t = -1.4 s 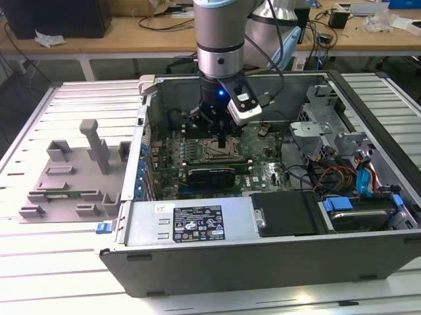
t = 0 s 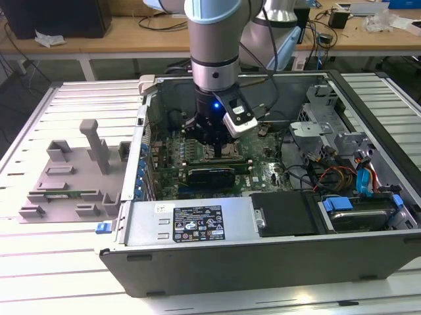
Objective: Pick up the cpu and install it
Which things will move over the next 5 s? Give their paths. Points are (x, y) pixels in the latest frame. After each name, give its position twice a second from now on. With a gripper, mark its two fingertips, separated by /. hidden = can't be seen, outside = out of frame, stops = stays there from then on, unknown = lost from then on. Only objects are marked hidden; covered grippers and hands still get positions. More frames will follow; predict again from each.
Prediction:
gripper: (218, 156)/(218, 156) (216, 157)/(216, 157) (216, 157)/(216, 157) (215, 158)/(215, 158) (214, 159)/(214, 159) (214, 162)/(214, 162) (213, 163)/(213, 163) (211, 163)/(211, 163) (210, 163)/(210, 163) (210, 158)/(210, 158) (210, 153)/(210, 153)

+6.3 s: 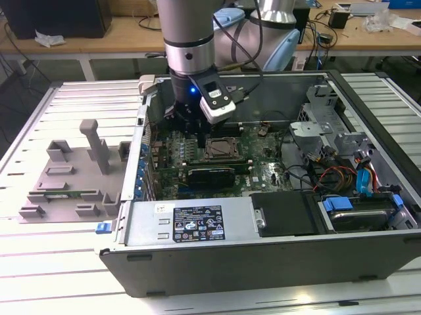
gripper: (203, 146)/(203, 146) (210, 146)/(210, 146) (215, 146)/(215, 146) (215, 148)/(214, 148) (215, 150)/(215, 150) (213, 154)/(213, 154) (209, 159)/(209, 159) stops

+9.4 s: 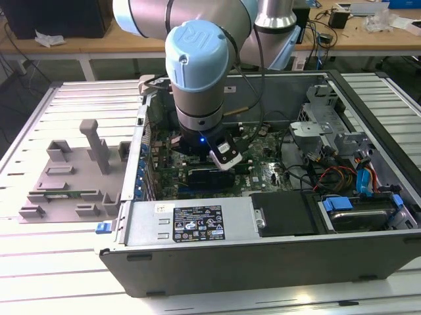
gripper: (203, 158)/(203, 158) (202, 157)/(202, 157) (201, 156)/(201, 156) (201, 156)/(201, 157) (201, 157)/(201, 157) (201, 153)/(201, 153) (203, 158)/(203, 158) (203, 155)/(203, 155) (204, 152)/(204, 152) (205, 149)/(205, 149) (210, 147)/(210, 147)

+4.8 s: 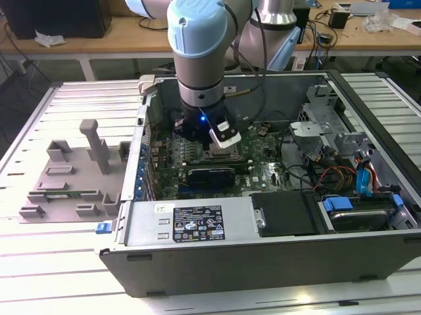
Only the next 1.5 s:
gripper: (207, 147)/(207, 147) (215, 147)/(215, 147) (222, 147)/(221, 147) (223, 145)/(223, 145)

